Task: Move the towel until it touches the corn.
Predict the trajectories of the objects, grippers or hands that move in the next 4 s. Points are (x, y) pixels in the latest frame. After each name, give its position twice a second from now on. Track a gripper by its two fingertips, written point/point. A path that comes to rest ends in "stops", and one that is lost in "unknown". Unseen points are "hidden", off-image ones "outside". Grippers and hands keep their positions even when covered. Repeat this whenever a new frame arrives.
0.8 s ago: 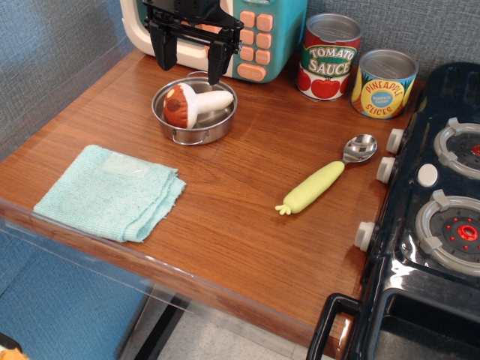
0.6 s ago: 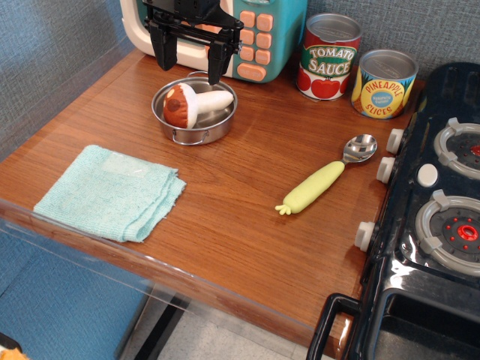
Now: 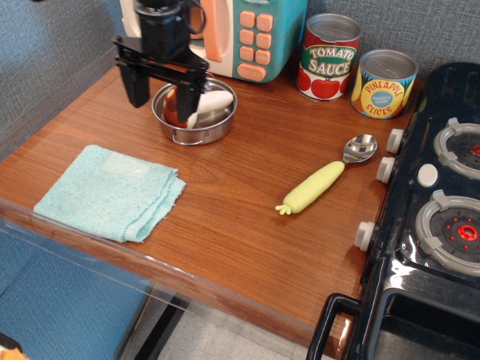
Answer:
light blue folded towel: (112, 193) (112, 193) (112, 193) (120, 200) (133, 211) (162, 225) (196, 232) (223, 223) (240, 215)
black robot gripper: (139, 105)/(185, 121) (107, 139)/(150, 156) (91, 168)/(134, 188) (93, 187)/(136, 208) (107, 198)/(150, 222) (135, 215)/(180, 240) (169, 222)/(216, 243) (199, 210)/(247, 228) (218, 183)/(267, 204)

